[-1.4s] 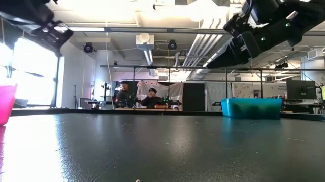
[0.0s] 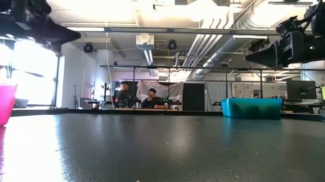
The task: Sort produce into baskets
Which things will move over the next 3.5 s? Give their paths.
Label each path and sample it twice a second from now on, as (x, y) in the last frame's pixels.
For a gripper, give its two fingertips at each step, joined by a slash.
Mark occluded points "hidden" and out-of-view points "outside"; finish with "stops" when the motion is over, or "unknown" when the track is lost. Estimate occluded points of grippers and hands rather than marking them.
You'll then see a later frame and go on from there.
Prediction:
left gripper: (81, 34)/(80, 36) (84, 42)/(83, 44) (87, 49)/(86, 51) (90, 57)/(89, 59) stops

